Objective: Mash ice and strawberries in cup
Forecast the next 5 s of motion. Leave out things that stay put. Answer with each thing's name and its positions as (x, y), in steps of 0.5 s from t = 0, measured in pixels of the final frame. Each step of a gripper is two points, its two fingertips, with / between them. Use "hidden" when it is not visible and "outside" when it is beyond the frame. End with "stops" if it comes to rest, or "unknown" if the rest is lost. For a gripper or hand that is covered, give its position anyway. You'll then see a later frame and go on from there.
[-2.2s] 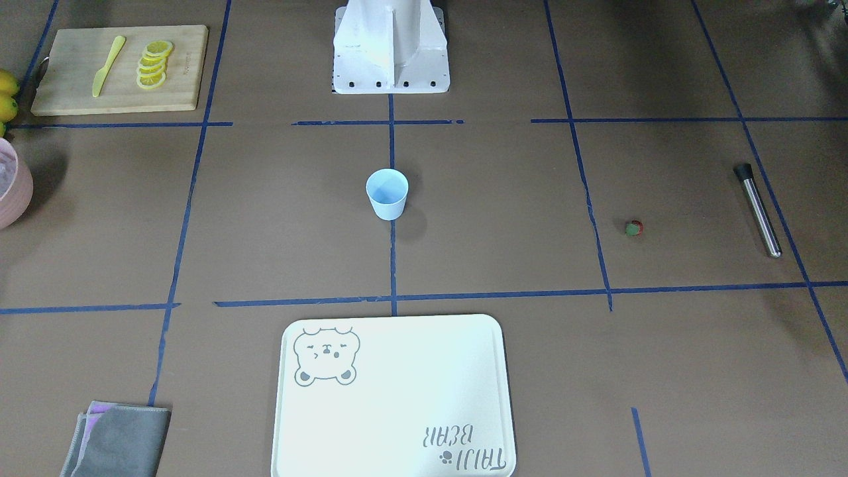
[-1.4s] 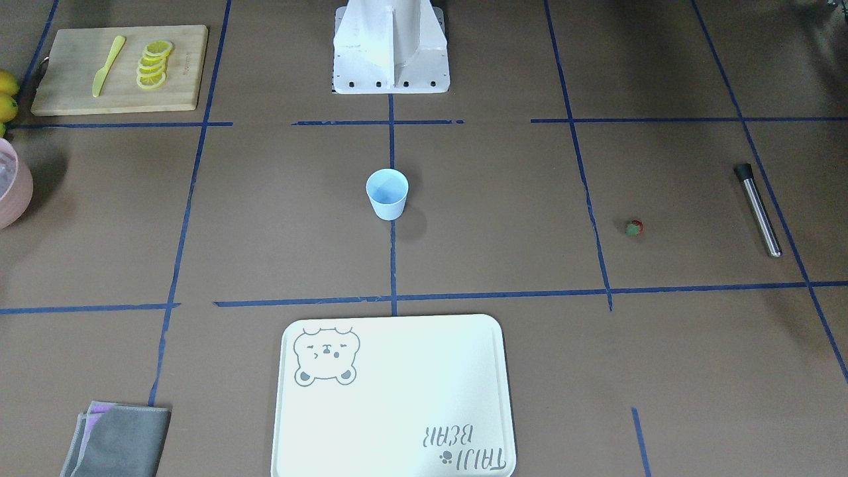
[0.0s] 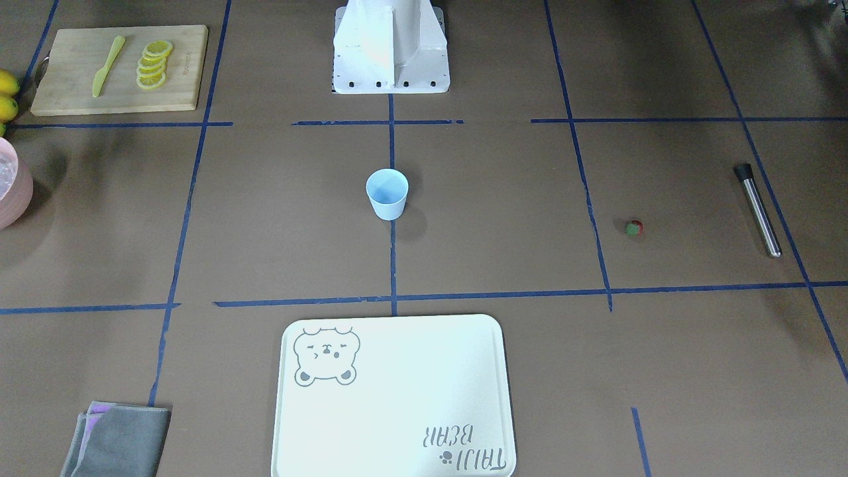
clear ice cube: hidden hidden hidden (360, 176) (371, 177) (381, 178) (387, 182) (386, 191) stops
robot's left gripper: outside outside outside outside outside outside outside outside outside outside outside/(847, 173)
robot's right gripper: outside (140, 212)/(126, 216) (313, 189)/(301, 192) (377, 177)/(365, 178) (389, 180)/(377, 182) (394, 186)/(382, 187) (405, 186)/(370, 191) (413, 183)/(363, 190) (327, 192)/(270, 198) (100, 201)/(29, 215) outside

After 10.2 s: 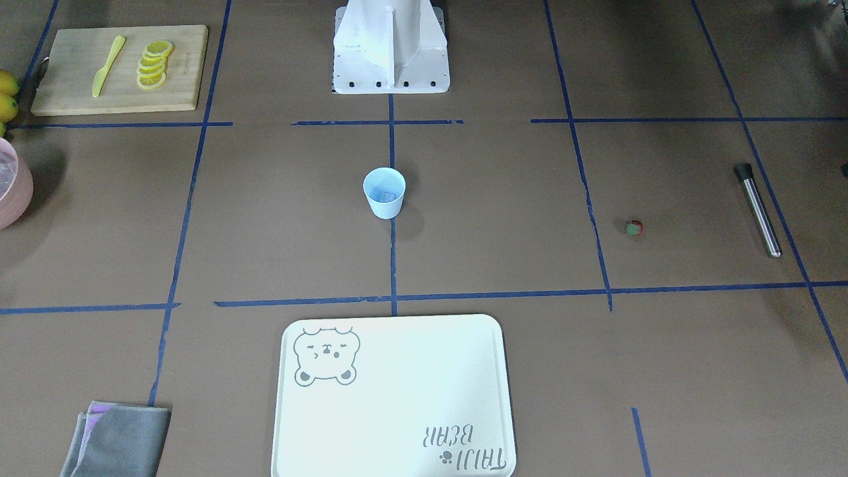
clear ice cube: hidden hidden hidden hidden hidden (204, 199) (346, 189) (374, 186) (386, 183) (387, 187) (387, 191)
robot's right gripper: outside outside outside outside (7, 201)/outside (215, 197)/(195, 202) (360, 192)/(343, 194) (393, 189)/(377, 190) (395, 186)/(379, 188) (396, 185)/(374, 187) (401, 182)/(371, 185)

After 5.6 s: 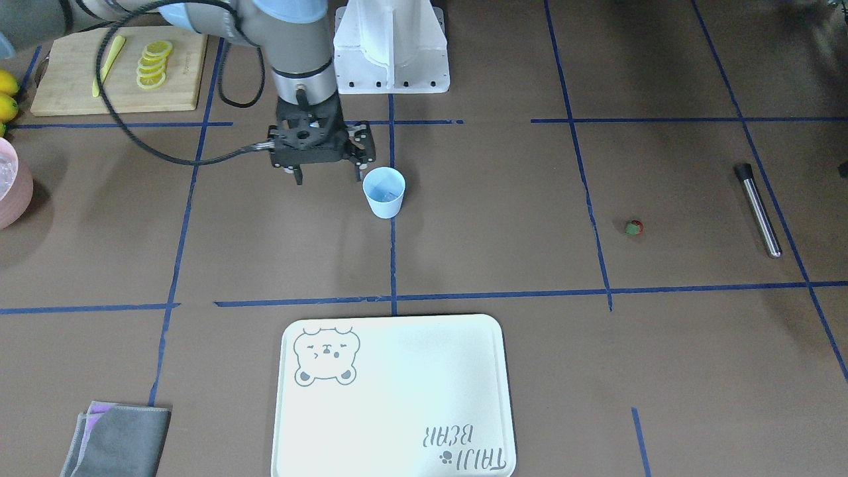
robot's right gripper: (324, 182)/(269, 185) (183, 179)/(120, 185) (57, 171)/outside outside outside outside outside outside outside outside outside

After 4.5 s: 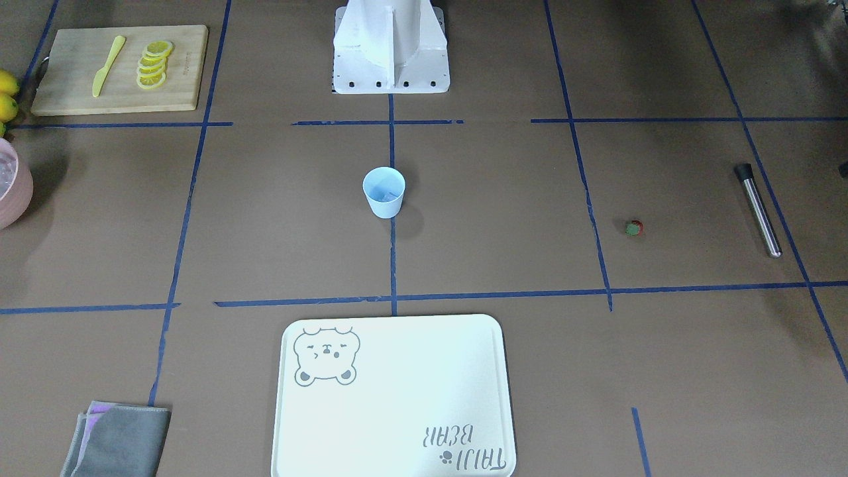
clear ice cube: hidden hidden hidden hidden hidden (327, 186) (346, 188) (372, 191) (385, 192) stops
robot's left gripper: outside/(841, 175) outside/(841, 175) outside/(841, 174) outside/(840, 174) outside/(840, 174) outside/(841, 175) outside/(841, 176) outside/(841, 176) outside/(840, 176) (829, 194)/(780, 190) (712, 209)/(667, 209)
robot's right gripper: outside outside outside outside (119, 191)/(101, 196) (319, 189)/(303, 191) (386, 190)/(372, 191) (391, 187)/(377, 188) (404, 182)/(369, 185) (379, 189)/(325, 193) (242, 217)/(179, 225)

